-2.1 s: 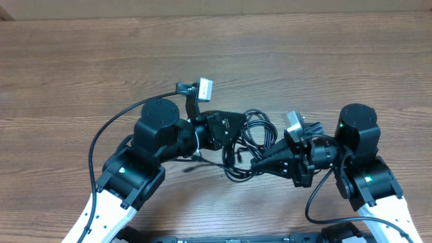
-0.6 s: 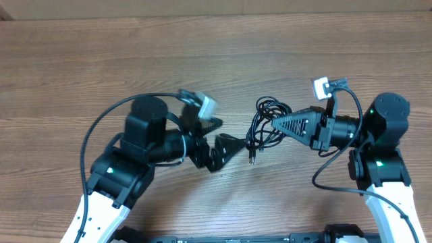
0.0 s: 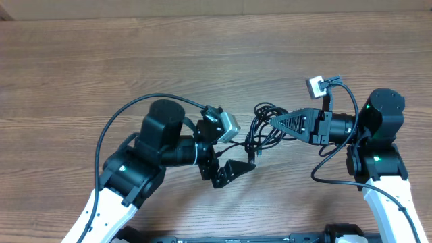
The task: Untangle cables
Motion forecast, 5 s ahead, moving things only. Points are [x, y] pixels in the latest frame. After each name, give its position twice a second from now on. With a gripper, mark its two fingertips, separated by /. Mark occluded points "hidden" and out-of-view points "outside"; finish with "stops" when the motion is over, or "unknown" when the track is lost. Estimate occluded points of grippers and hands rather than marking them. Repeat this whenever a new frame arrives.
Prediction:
tangled black cables: [265, 128] [267, 128] [269, 127] [260, 130] [258, 129] [254, 125] [240, 117] [246, 123] [254, 136] [263, 151] [272, 165]
robot's left gripper: [240, 131]/[254, 167] [255, 145]/[259, 155] [255, 138]/[255, 138] [226, 119]/[226, 119] [216, 103]/[217, 103] [212, 92]/[212, 92] [203, 78]/[203, 79] [210, 85]/[210, 85] [202, 96]/[203, 96] [204, 124]/[204, 124] [205, 133]/[210, 136]
robot's right gripper: [272, 122]/[272, 122] [272, 124]/[272, 124] [272, 127]/[272, 127] [272, 130]/[272, 130] [272, 130]/[272, 130] [272, 130]/[272, 130] [269, 132]/[269, 132] [266, 128]/[266, 128] [266, 126]/[264, 125] [265, 118]/[263, 122] [282, 120]/[299, 138]

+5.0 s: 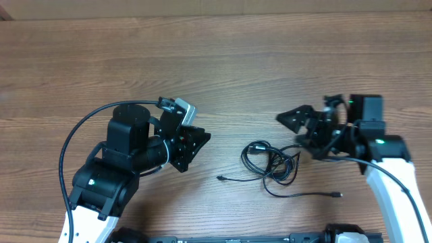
tangled black cables: [272, 165] [272, 165] [272, 165] [272, 165] [272, 165] [272, 165] [272, 165] [274, 168] [279, 175] [264, 144] [256, 136]
robot's left gripper: [205, 133]/[210, 136] [205, 131]/[213, 136] [205, 130]/[214, 136] [204, 129]/[215, 136] [211, 129]/[225, 136] [234, 155]/[251, 157] [238, 166]/[258, 165] [246, 166]/[264, 164] [259, 164]/[259, 164] [259, 127]/[259, 127] [250, 127]/[250, 127]
robot's right gripper: [282, 120]/[299, 138] [316, 138]/[350, 150] [302, 149]/[331, 159] [296, 152]/[324, 165] [296, 129]/[323, 145] [295, 121]/[319, 139] [295, 121]/[319, 140] [295, 123]/[319, 141] [297, 129]/[315, 143] [284, 134]/[303, 140] [274, 138]/[287, 132]

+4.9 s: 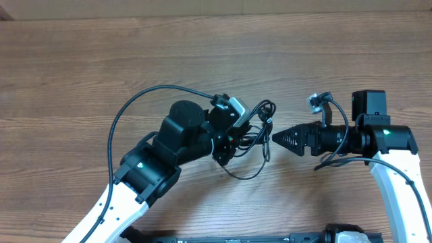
tangled black cables: [254, 136] [267, 137] [259, 136] [254, 135] [246, 137] [232, 140] [224, 138] [225, 125] [226, 119] [236, 126] [243, 133]
robot's left gripper: [250, 127]/[250, 127] [261, 130]/[261, 131] [236, 118]/[236, 118] [223, 115]/[223, 115] [231, 128]/[232, 128] [227, 130]/[227, 130] [224, 129]/[224, 129] [213, 109]/[213, 109] [221, 96]/[221, 96] [237, 106]/[237, 106] [247, 112]/[247, 112]
robot's right gripper: [275, 138]/[288, 134] [265, 148]/[272, 135] [268, 144]/[268, 144] [267, 144]/[267, 144] [270, 125]/[270, 125] [282, 118]/[296, 119] [280, 127]/[289, 123] [280, 134]/[284, 131] [256, 156]/[255, 142] [240, 162]/[240, 143] [239, 162]/[238, 143]

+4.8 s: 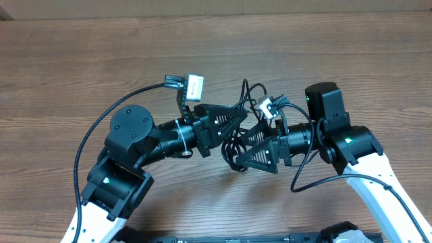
tangled black cables: [243, 132] [243, 134] [242, 139] [244, 135] [243, 132] [239, 133] [239, 132] [237, 132] stops
robot's left gripper: [245, 113]/[246, 113] [251, 108]/[251, 108] [232, 94]/[237, 95] [219, 116]/[240, 116] [210, 131]/[229, 131] [220, 126]/[227, 126] [223, 129]/[228, 129] [226, 130]/[226, 130] [222, 129]/[222, 129] [210, 122]/[211, 122] [204, 134]/[217, 130]
robot's right gripper: [238, 161]/[238, 142] [241, 163]/[237, 148] [239, 156]/[239, 156] [240, 141]/[240, 141] [243, 135]/[243, 135] [235, 141]/[235, 141] [236, 139]/[236, 138] [237, 137]/[238, 137] stops

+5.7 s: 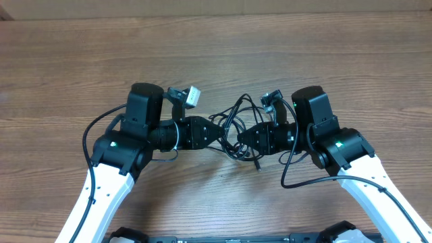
robot's left gripper: [220, 132]/[224, 132] [220, 130]/[223, 130] [226, 131]/[226, 131] [225, 131]/[226, 131] [230, 129]/[230, 129] [234, 126]/[234, 126] [198, 130]/[217, 121] [211, 142]/[231, 139] [209, 140]/[231, 134] [222, 138]/[237, 133] [232, 138]/[232, 138]
robot's right gripper: [241, 138]/[241, 138] [241, 138]/[241, 138] [242, 138]/[242, 138] [241, 137]/[241, 137] [245, 141]/[245, 141] [249, 142]/[249, 142] stops

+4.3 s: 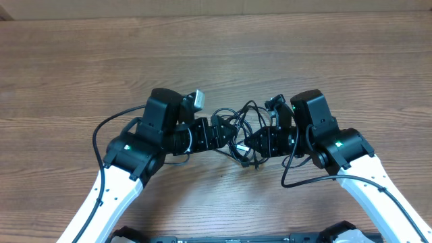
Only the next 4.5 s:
robot's left gripper: [215, 136]/[237, 131] [231, 138]/[232, 138] [235, 139]/[235, 139] [233, 130]/[233, 130] [210, 123]/[212, 122] [183, 138]/[206, 127] [219, 136]/[231, 132] [231, 141]/[240, 139] [234, 140]/[236, 139] [234, 139]/[234, 139]
robot's right gripper: [248, 142]/[248, 142] [248, 142]/[248, 142] [253, 143]/[253, 143] [255, 144]/[255, 144] [258, 145]/[258, 145] [260, 143]/[260, 143] [259, 141]/[259, 141] [258, 142]/[258, 142] [253, 141]/[253, 141] [253, 142]/[253, 142]

